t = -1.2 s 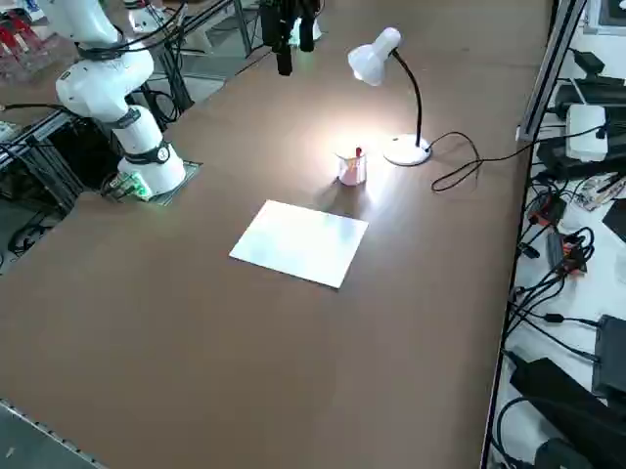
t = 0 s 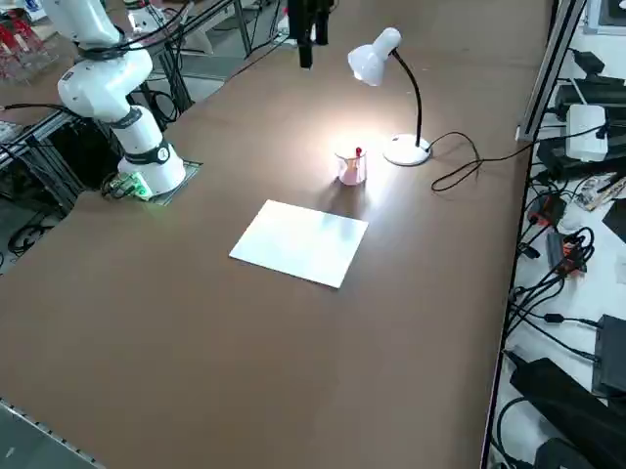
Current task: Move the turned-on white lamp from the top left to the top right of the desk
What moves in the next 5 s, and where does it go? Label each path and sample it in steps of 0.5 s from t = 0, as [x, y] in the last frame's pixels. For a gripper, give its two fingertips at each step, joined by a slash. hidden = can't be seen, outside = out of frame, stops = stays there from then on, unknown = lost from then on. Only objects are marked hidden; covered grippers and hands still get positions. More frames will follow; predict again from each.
white gooseneck desk lamp: [392, 98] [392, 98] [392, 98] [392, 98] [392, 98] [392, 98] [395, 95] [406, 86] [417, 77] [382, 144] [348, 211]
gripper: [306, 66]/[323, 44] [348, 23]/[358, 6] [363, 11]/outside [378, 27]/[390, 13] [383, 36]/[393, 24] [388, 47]/[397, 36] [395, 54]/[402, 45] [398, 51]/[405, 42] [423, 29]/[439, 14] [418, 74]/[449, 56] [354, 189]/[393, 176]

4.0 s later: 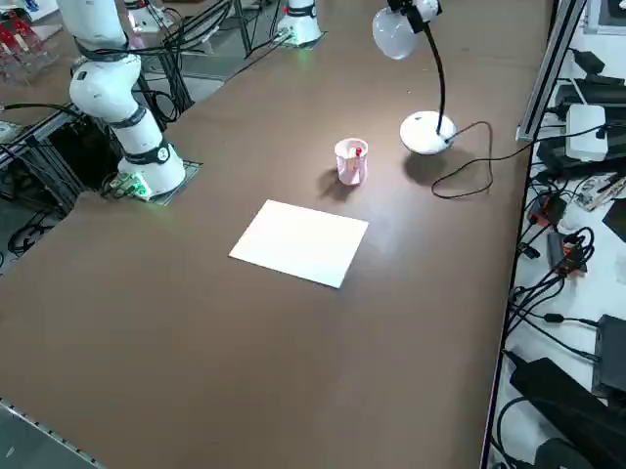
white gooseneck desk lamp: [417, 77] [382, 144] [348, 211] [314, 278] [314, 274] [315, 270] stops
gripper: [423, 29]/[439, 14] [418, 74]/[449, 56] [354, 189]/[393, 176] [309, 236]/[347, 224] [308, 230]/[346, 219] [308, 229]/[346, 218] [304, 220]/[342, 213] [302, 220]/[342, 212] [295, 218]/[346, 208] [298, 213]/[350, 202] [296, 169]/[352, 155]

